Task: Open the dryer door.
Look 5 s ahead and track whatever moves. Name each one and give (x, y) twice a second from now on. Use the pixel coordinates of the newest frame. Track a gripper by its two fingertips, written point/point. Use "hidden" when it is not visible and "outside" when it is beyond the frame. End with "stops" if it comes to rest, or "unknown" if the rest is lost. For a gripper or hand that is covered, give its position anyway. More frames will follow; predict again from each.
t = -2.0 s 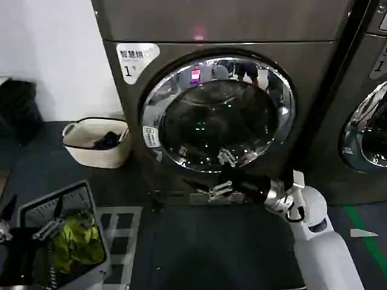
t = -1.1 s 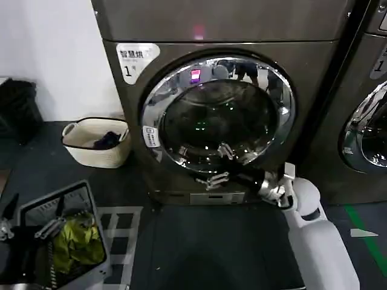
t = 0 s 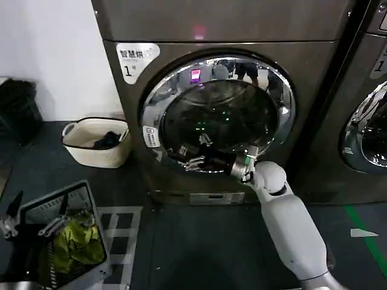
round chrome-rimmed dryer door: (218, 115) (218, 115) (218, 115) (218, 115) (218, 115) (218, 118) (214, 123) (217, 130) (219, 137) (227, 145) (234, 153)
robot's left gripper: (35, 189)/(72, 190) (38, 188)/(75, 189) (40, 187)/(77, 188) (40, 186)/(78, 187) (41, 183)/(79, 184) (48, 171)/(85, 175) (59, 156)/(93, 164) (68, 141)/(100, 152) (91, 136)/(119, 151) (122, 136)/(144, 156) (165, 144)/(181, 168)
robot's right gripper: (163, 157)/(173, 139) (158, 157)/(168, 139) (151, 158)/(161, 141) (147, 158)/(157, 142) (143, 162)/(152, 145) (140, 168)/(148, 151) (137, 187)/(143, 167) (144, 209)/(146, 185) (159, 227)/(155, 200) (182, 245)/(171, 215) (206, 258)/(192, 227)

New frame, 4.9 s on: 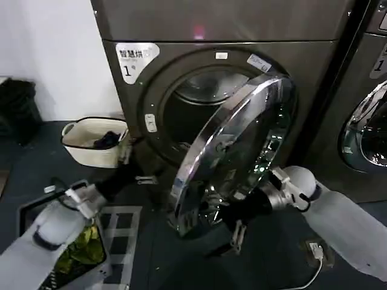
round chrome-rimmed dryer door: (233, 152) (241, 158) (250, 165) (261, 171) (295, 181) (327, 186) (344, 186) (352, 182) (360, 178) (366, 173) (367, 168)
robot's left gripper: (157, 143)/(174, 166) (189, 150)/(202, 177) (206, 158)/(217, 187) (222, 162)/(232, 192) (258, 177)/(266, 211) (302, 192)/(306, 229) (327, 190)/(332, 229) (360, 193)/(364, 233) outside outside outside
robot's right gripper: (201, 256)/(187, 225) (218, 269)/(200, 237) (231, 286)/(210, 249) (256, 258)/(242, 225) (318, 225)/(312, 198) outside outside outside outside outside outside

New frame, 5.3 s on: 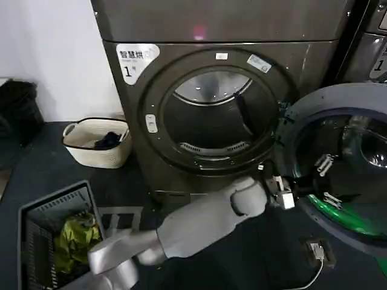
round chrome-rimmed dryer door: (368, 165) (368, 157) (367, 150) stops
robot's left gripper: (385, 174)/outside (354, 162)/(358, 190) (344, 151)/(346, 177) (344, 150)/(346, 176) (371, 161)/(375, 192) (355, 163)/(366, 199) (258, 168)/(271, 197) (180, 174)/(195, 196) (132, 191)/(149, 204) (100, 206)/(120, 213) (64, 208)/(86, 208)

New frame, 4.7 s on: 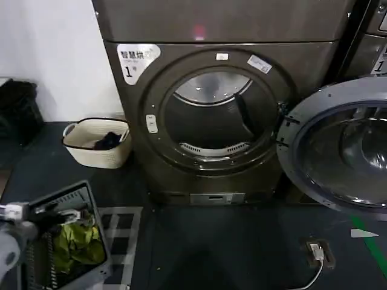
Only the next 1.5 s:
robot's left gripper: (83, 202)/(104, 206) (62, 222)/(83, 219) (61, 239)/(83, 236) (63, 239)/(85, 237)

